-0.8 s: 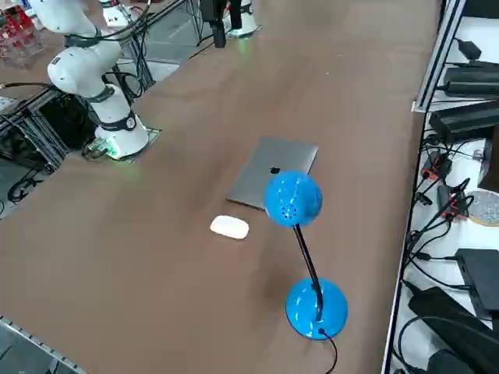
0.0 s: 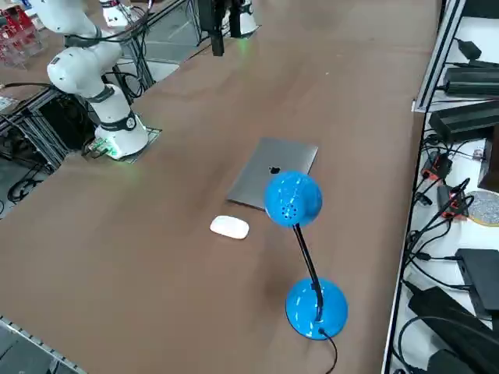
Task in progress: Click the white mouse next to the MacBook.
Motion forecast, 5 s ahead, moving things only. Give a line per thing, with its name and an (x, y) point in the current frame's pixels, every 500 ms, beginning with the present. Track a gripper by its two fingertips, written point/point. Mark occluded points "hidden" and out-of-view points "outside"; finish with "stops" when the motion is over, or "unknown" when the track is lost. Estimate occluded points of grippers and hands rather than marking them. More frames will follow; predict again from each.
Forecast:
gripper: (218, 55)/(236, 37) (202, 91)/(221, 71) (207, 125)/(217, 113) (214, 149)/(217, 146) (218, 176)/(219, 175) (219, 193)/(219, 193) (220, 206)/(221, 205) (221, 211)/(221, 211) (220, 213)/(220, 213) stops

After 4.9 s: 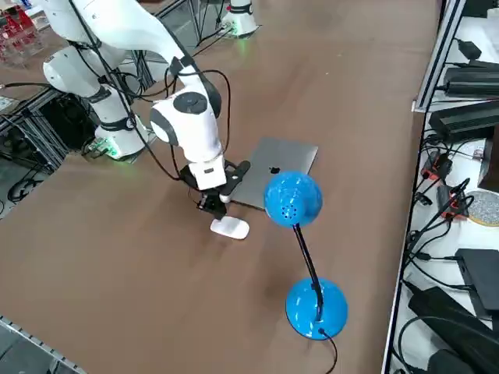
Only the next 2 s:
gripper: (220, 217)/(221, 216) (222, 215)/(222, 214) (222, 197)/(227, 190) (220, 158)/(237, 136) (221, 102)/(238, 81)

